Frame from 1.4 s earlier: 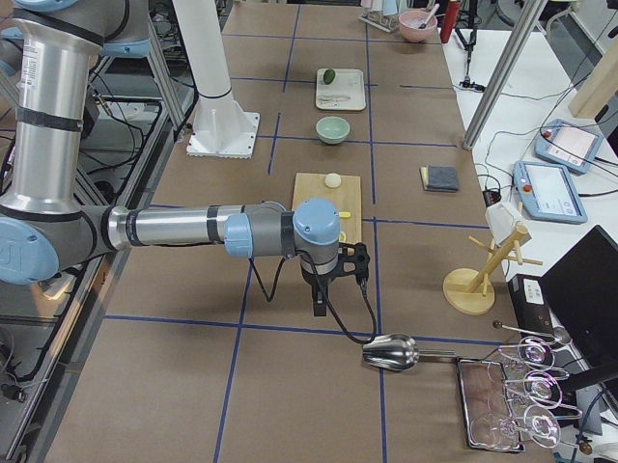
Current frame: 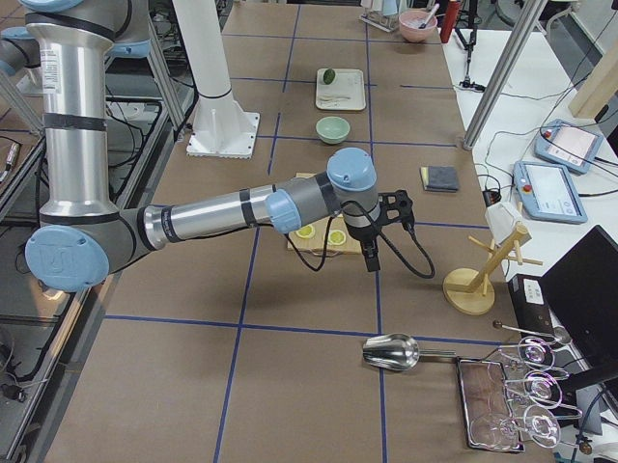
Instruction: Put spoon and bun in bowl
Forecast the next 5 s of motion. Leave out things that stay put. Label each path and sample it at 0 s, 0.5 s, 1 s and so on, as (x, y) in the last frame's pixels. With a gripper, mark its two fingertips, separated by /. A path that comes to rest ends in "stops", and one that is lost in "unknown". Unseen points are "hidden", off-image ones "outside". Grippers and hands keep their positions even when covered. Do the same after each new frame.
robot's left gripper: outside outside/(379, 4) (372, 35)/(366, 45) (350, 72)/(352, 79) (344, 89)/(346, 94) (343, 90)/(345, 95) (340, 93)/(342, 99) (339, 95)/(340, 98) (341, 93)/(341, 95) (349, 93)/(351, 95) (353, 106)/(355, 107)

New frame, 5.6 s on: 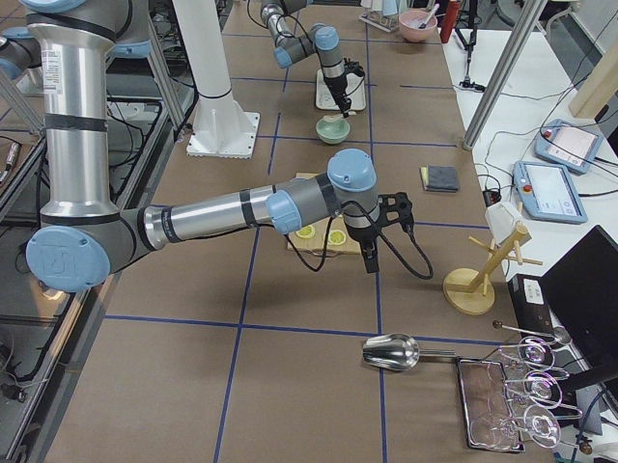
round white bun: hidden hidden hidden (332, 180) (332, 180) (332, 180) (332, 180) (332, 179) (335, 161) (338, 143) (336, 136)
robot's left gripper: (340, 118)/(342, 119) (336, 106)/(340, 115) (354, 64)/(351, 76) (379, 11)/(370, 23) outside outside stops
robot's right gripper: (367, 237)/(374, 268) (366, 228)/(373, 259) (360, 203)/(372, 230) (354, 171)/(363, 198) (345, 150)/(350, 174) (336, 155)/(341, 174) (336, 165)/(342, 182) (334, 170)/(339, 183) (335, 175)/(336, 177) (341, 139)/(342, 141) (343, 118)/(343, 119)

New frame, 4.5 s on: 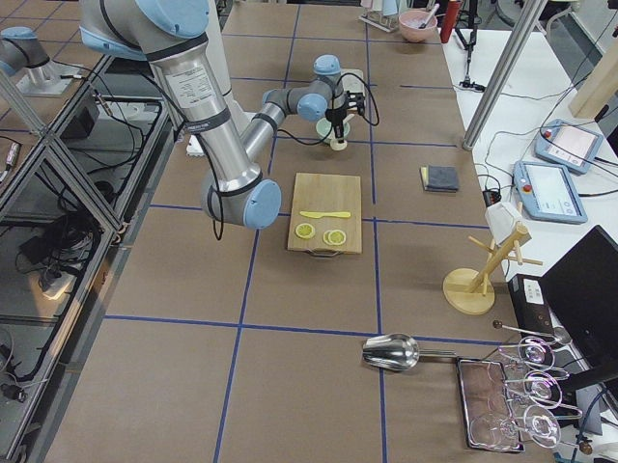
round white bun: (338, 144) (337, 136) (335, 128) (333, 131) stops
robot's right gripper: (341, 142)/(341, 143) (343, 118)/(343, 119) (338, 124)/(338, 126) (342, 117)/(342, 128) (368, 126)/(373, 142) (396, 168)/(409, 187) (392, 233)/(409, 259) (357, 289)/(366, 321) (341, 303)/(346, 337) (332, 301)/(336, 335) (332, 296)/(337, 330)

